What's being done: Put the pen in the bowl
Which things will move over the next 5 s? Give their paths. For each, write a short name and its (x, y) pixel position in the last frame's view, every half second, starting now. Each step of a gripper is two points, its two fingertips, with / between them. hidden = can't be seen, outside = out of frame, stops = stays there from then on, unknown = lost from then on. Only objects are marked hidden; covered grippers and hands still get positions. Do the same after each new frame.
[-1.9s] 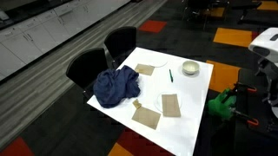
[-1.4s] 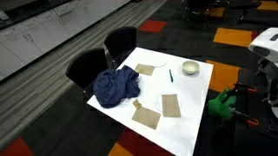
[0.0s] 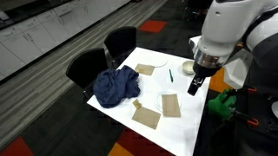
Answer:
gripper: (199, 79)/(191, 93) (185, 75)/(173, 84) (180, 70)/(166, 75) (180, 66)/(167, 68) (181, 64)/(168, 65) (182, 65)/(169, 65) (182, 67)/(170, 66) (181, 68)/(170, 68) (177, 70)/(166, 70) (174, 72)/(165, 72) (173, 74)/(164, 74)

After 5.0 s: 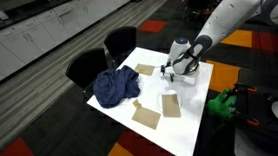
green pen: (171, 76) (169, 76) (169, 74) (175, 69) (186, 64) (195, 60) (196, 59) (196, 60) (195, 62) (192, 64) (191, 64)
gripper: (173, 74)/(164, 74) (170, 75)/(167, 74) (167, 72)/(166, 72) (176, 67)/(175, 67) (189, 62)/(187, 63) (195, 56)/(194, 56) (197, 56)/(195, 56) (198, 57)/(197, 57) (196, 58)/(194, 58) (194, 59)/(189, 59) (194, 59)/(183, 59)

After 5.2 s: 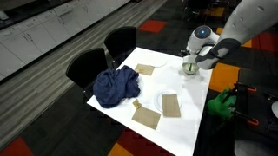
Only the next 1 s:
gripper: (194, 55)/(182, 56) (190, 50)/(178, 51) (185, 50)/(174, 53)

